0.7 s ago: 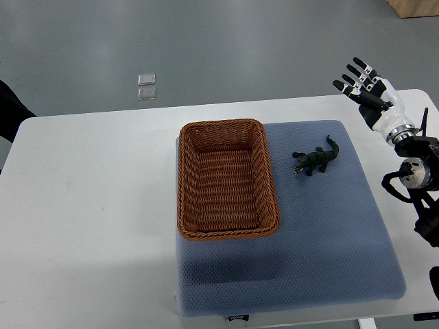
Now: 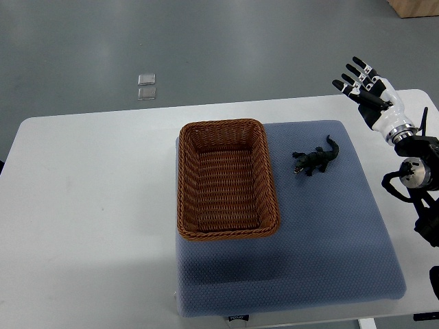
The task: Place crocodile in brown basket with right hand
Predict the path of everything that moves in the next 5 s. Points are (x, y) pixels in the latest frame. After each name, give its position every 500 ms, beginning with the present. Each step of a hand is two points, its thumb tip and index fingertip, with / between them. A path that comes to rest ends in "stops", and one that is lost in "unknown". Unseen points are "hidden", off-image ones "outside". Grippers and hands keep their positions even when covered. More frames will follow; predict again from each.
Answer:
right robot hand: (334, 82)/(355, 59) (335, 82)/(355, 58) (335, 81)/(356, 57) (333, 85)/(352, 59) (322, 104)/(331, 67) (314, 123)/(314, 78) (320, 143)/(309, 101) (326, 163)/(304, 124) (329, 172)/(303, 137) (329, 173)/(304, 142) (328, 174)/(305, 146)

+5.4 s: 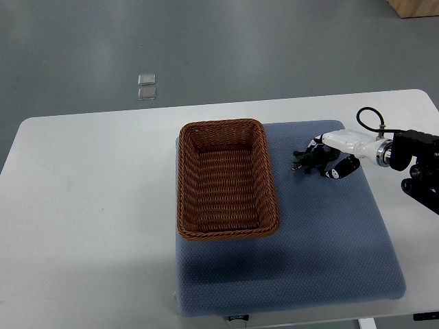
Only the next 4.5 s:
dark toy crocodile: (316, 156) (318, 149) (290, 127) (252, 119) (233, 145) (216, 164) (222, 171) stops
right robot hand: (327, 174)/(308, 149) (329, 167)/(310, 143) (301, 146)/(282, 120) (265, 138)/(243, 111) (250, 162)/(225, 135) (236, 175)/(210, 146) (251, 151)/(226, 117) (282, 125)/(271, 94) (317, 98)/(323, 74) (345, 77)/(364, 57)

